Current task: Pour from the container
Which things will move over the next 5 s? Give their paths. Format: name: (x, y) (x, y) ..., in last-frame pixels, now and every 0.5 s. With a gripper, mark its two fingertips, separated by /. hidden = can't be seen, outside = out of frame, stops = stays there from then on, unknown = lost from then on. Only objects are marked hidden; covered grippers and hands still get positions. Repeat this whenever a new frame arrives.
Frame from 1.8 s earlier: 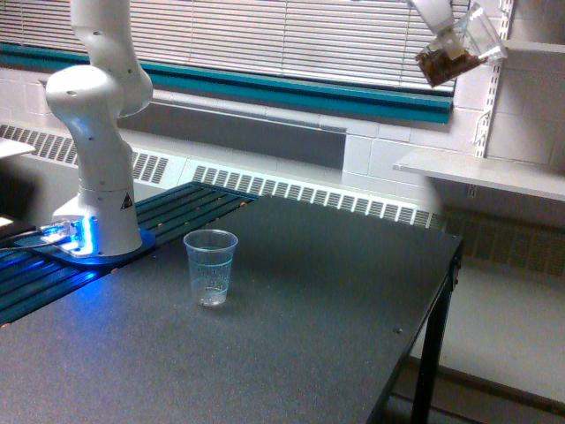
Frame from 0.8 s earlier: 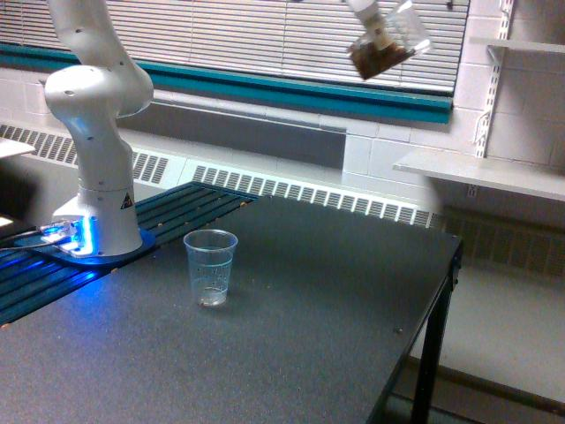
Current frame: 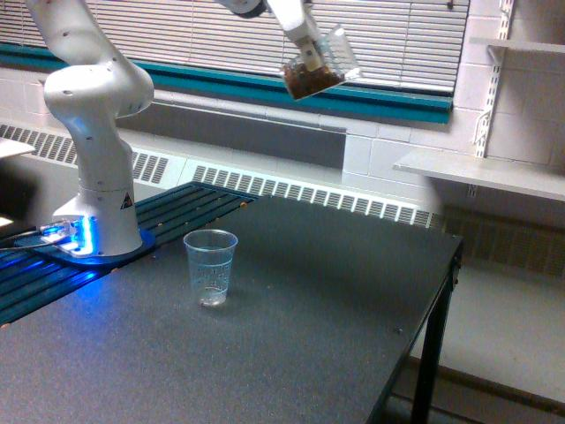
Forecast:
clear plastic container: (320, 65) (288, 74) (260, 87) (239, 98) (221, 110) (203, 122) (193, 129) (188, 137) (187, 146) (189, 152) (189, 157)
brown nuts: (309, 82) (275, 90) (246, 102) (224, 112) (207, 121) (190, 131) (181, 137) (178, 143) (179, 151) (181, 158) (184, 164)
gripper: (323, 77)/(323, 78) (289, 86)/(290, 86) (259, 99)/(261, 100) (235, 111)/(238, 111) (213, 121)/(215, 121) (197, 134)/(200, 134) (191, 139)/(195, 138) (184, 145)/(188, 145) (183, 154)/(186, 153) (186, 160)/(190, 160) (187, 163)/(190, 163)

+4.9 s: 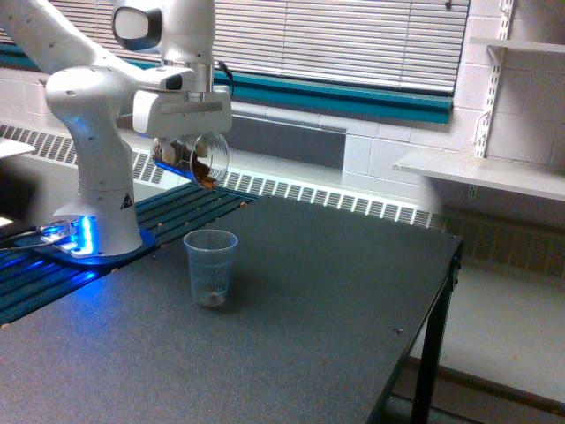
clear plastic container: (190, 156) (187, 162) (186, 168) (187, 171) (185, 175) (182, 176) (179, 179) (177, 183) (176, 186) (176, 190) (179, 192)
brown nuts: (184, 163) (185, 170) (186, 178) (191, 189) (202, 229) (209, 271) (212, 286) (213, 290) stops
gripper: (187, 162)/(190, 162) (183, 167)/(187, 166) (183, 171)/(186, 170) (183, 174)/(186, 174) (182, 178)/(185, 177) (179, 179)/(182, 179) (175, 181)/(178, 181) (172, 185)/(176, 185) (173, 187)/(177, 187) (172, 192)/(176, 191) (175, 194)/(178, 194)

